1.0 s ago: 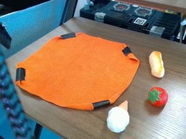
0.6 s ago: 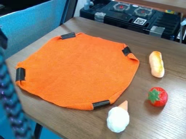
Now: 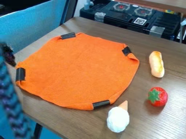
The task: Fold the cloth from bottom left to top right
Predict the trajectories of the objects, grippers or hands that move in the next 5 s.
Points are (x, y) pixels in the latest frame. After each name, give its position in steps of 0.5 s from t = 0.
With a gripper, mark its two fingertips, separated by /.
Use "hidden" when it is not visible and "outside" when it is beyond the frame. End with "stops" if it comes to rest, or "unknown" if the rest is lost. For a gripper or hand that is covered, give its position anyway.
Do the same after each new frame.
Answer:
orange cloth with black tape: (78, 71) (78, 71) (77, 71) (73, 72) (72, 71) (81, 71) (88, 68) (93, 66) (94, 66) stops
black robot gripper: (1, 73)/(15, 66) (7, 80)/(23, 69) (11, 82)/(23, 72) (15, 77)/(18, 74) (21, 59)/(24, 57) (49, 48)/(53, 46) (79, 39)/(83, 38) (97, 41)/(101, 39) (101, 43)/(109, 38) (99, 45)/(113, 35) (82, 41)/(100, 35)

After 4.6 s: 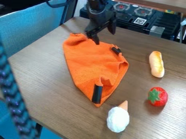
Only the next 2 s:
black robot gripper: (98, 45)/(113, 35) (79, 40)/(97, 35) (59, 36)/(81, 36) (44, 32)/(68, 37) (44, 32)/(69, 37)

